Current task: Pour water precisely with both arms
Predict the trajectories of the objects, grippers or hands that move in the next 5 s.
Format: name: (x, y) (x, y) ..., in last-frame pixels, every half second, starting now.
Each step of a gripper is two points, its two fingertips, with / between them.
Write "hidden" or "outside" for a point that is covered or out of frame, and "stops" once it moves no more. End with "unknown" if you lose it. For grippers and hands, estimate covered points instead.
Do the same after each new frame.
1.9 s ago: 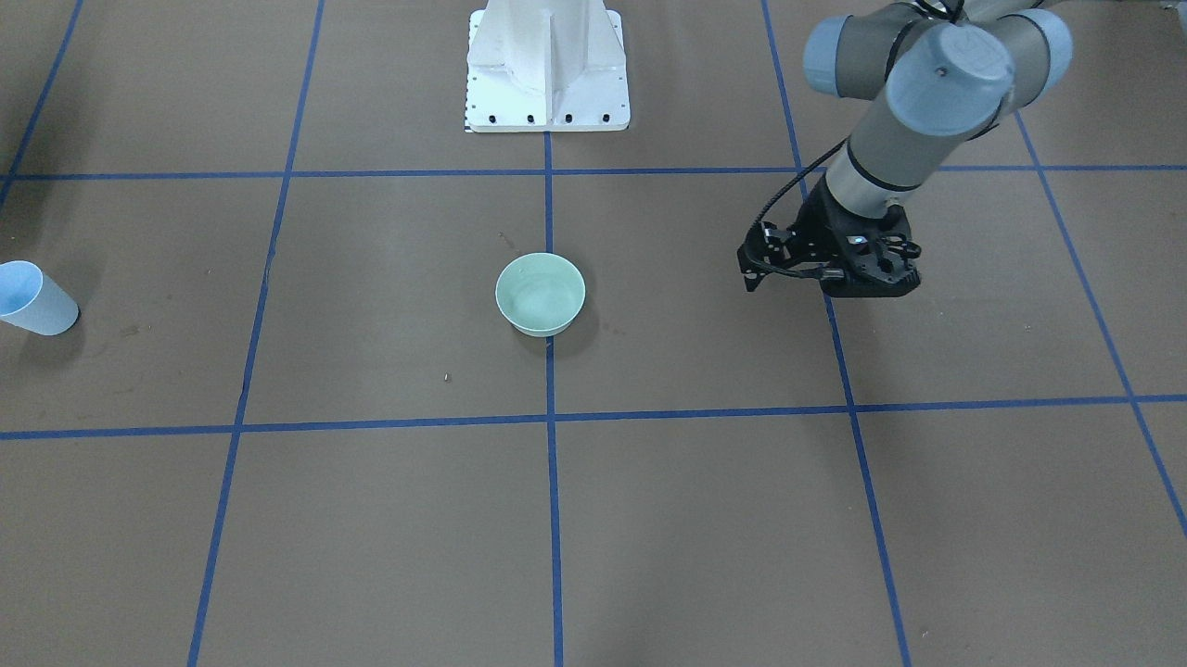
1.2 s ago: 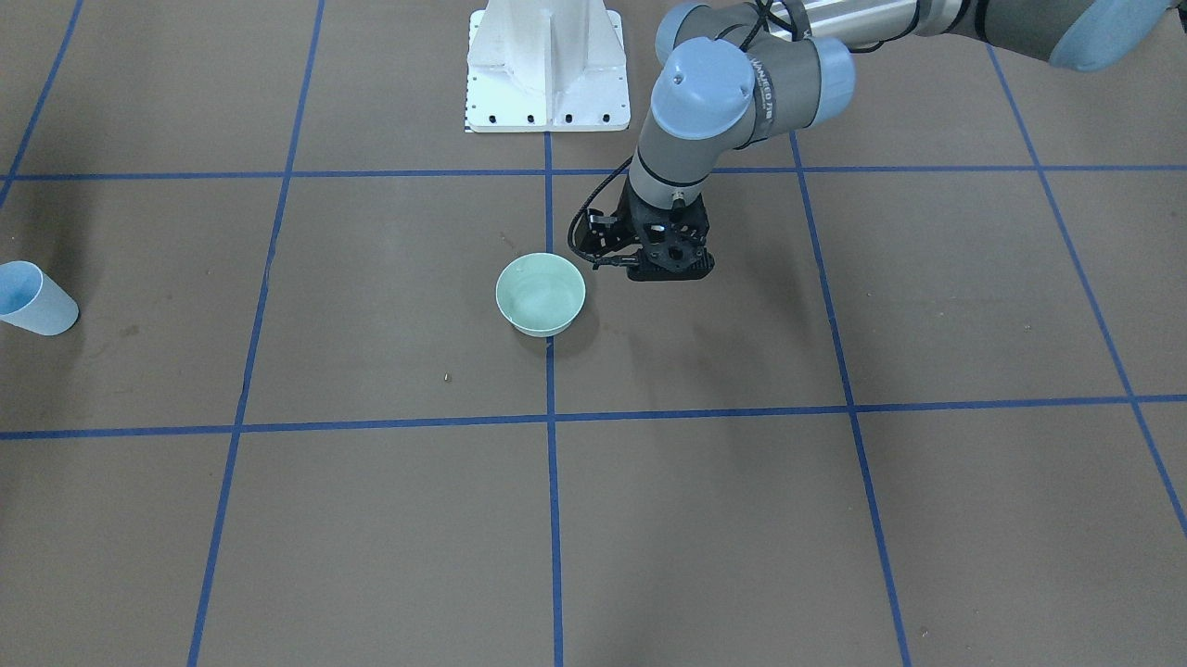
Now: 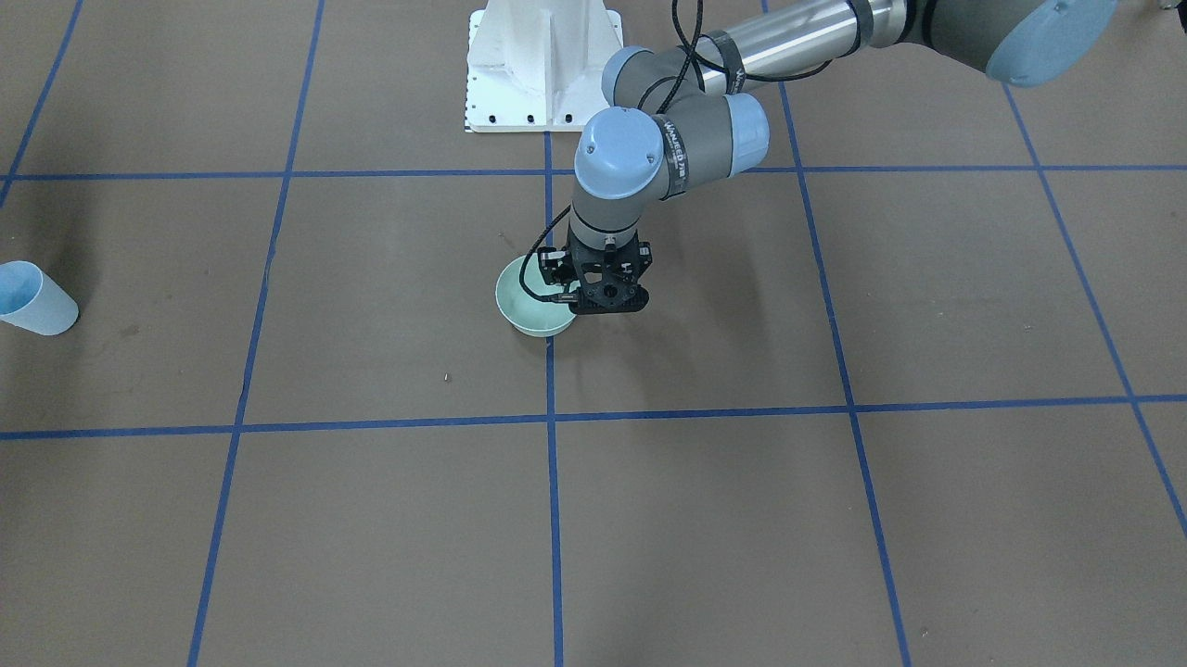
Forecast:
light green bowl: (540, 295) (559, 295) (579, 295) (683, 285) (856, 266) (931, 263) (952, 268) (968, 272) stops
robot's left gripper: (610, 287)/(567, 289) (592, 287)/(576, 288) (588, 289)/(586, 289) (736, 288)/(734, 288) (918, 277)/(917, 277) (994, 263)/(992, 263) (1009, 271)/(1006, 271) (1063, 279)/(1021, 272) (1158, 283)/(1093, 267) outside outside

